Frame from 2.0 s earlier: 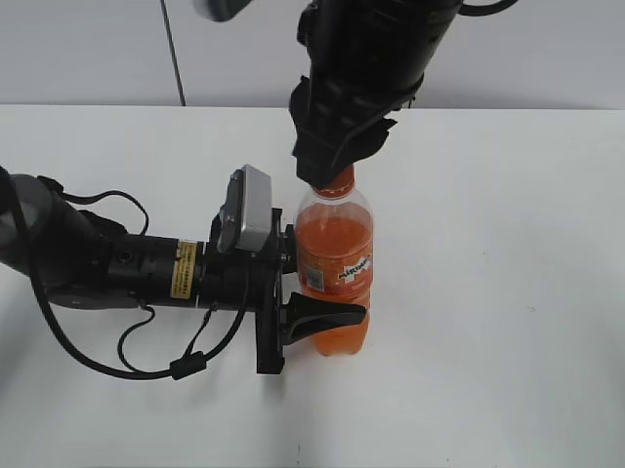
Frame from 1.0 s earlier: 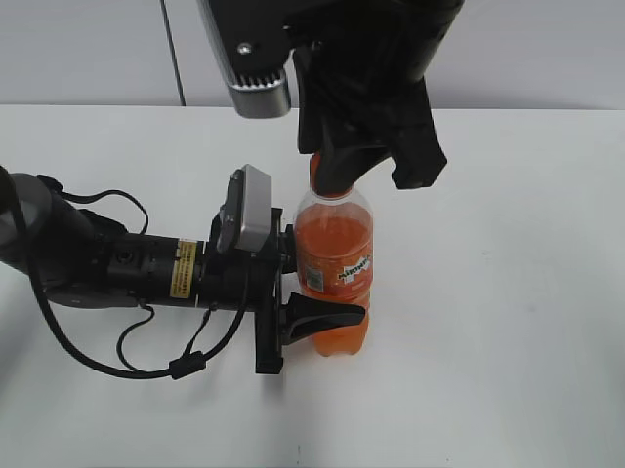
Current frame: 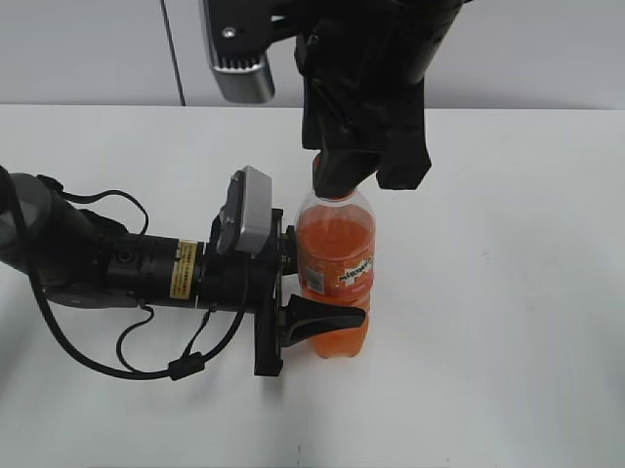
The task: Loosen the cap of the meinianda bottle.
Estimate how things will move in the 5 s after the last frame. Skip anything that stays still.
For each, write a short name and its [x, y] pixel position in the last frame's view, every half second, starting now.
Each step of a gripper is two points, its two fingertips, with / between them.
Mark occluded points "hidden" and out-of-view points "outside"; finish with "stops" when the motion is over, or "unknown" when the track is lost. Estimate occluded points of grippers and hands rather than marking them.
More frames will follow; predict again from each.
orange bottle cap: [334, 174] [338, 175] [343, 177] [347, 177] [348, 177] [348, 177] [348, 178] [349, 178] [347, 181] stops
robot's right gripper: [329, 190]/[315, 151] [292, 160]/[293, 119] [248, 82]/[292, 69] [291, 113]/[347, 120] [309, 132]/[364, 140] [321, 157]/[393, 167] [312, 181]/[382, 188] [327, 182]/[365, 186] [329, 194]/[358, 179] [337, 202]/[345, 174] [348, 205]/[335, 174]

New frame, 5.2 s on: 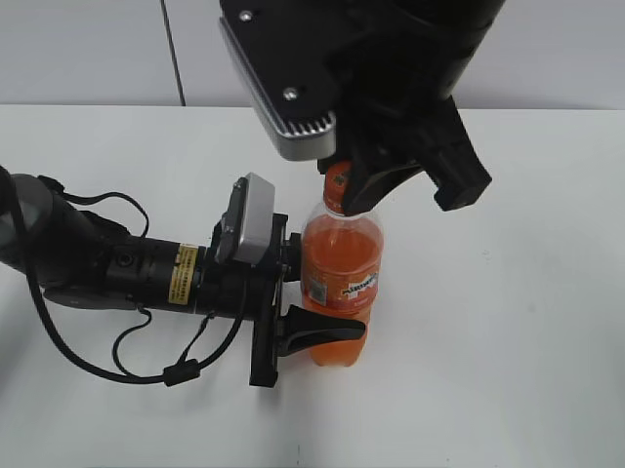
robot's right gripper: [351, 205]/[331, 175] [351, 206]/[326, 178] [348, 208]/[326, 178] [343, 212]/[319, 175] [304, 164]/[293, 118] [265, 98]/[308, 82] [306, 110]/[363, 118] [329, 145]/[385, 155] [318, 173]/[372, 181] [319, 177]/[367, 183] [321, 186]/[359, 184]

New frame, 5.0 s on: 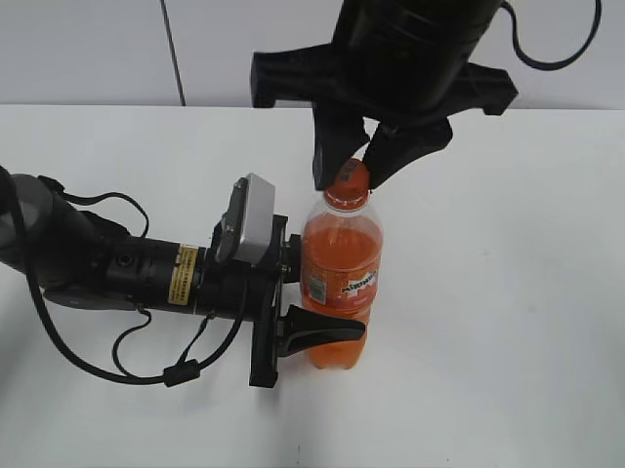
orange bottle cap: [347, 180] [346, 180] [346, 180] [348, 171] [353, 156] hidden [552, 167] [538, 208] [523, 254] [511, 283] [508, 285]
robot's right gripper: [321, 186]/[359, 184] [329, 196]/[346, 173] [341, 201]/[335, 169] [347, 200]/[332, 169] [357, 169]/[343, 135] [419, 119]/[433, 96] [526, 164]/[550, 157] [514, 246]/[538, 248] [499, 283]/[523, 285] [488, 282]/[533, 287] [492, 226]/[541, 233]

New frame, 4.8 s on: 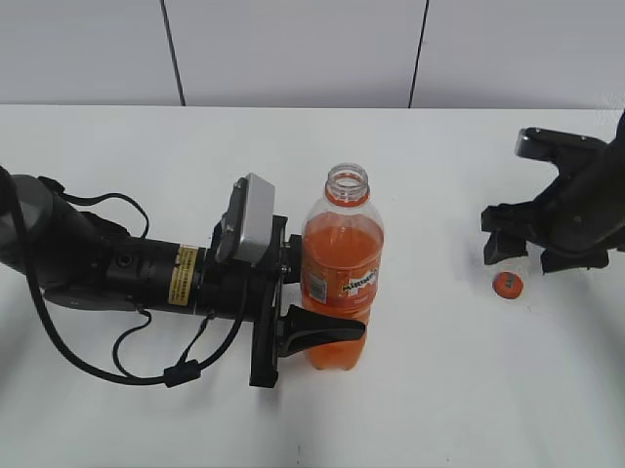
robot's left gripper: [365, 291]/[366, 331] [364, 290]/[365, 335] [365, 290]/[366, 352] [372, 236]/[375, 301] [377, 137]/[383, 215] outside/[318, 16] [50, 84]/[114, 101] outside/[7, 176] outside outside outside
robot's right gripper: [488, 265]/[536, 272] [501, 186]/[552, 196] [506, 172]/[558, 182] [506, 172]/[558, 182] [507, 188]/[560, 198] [517, 180]/[573, 190] [530, 153]/[587, 163] [573, 178]/outside [590, 175]/outside outside outside

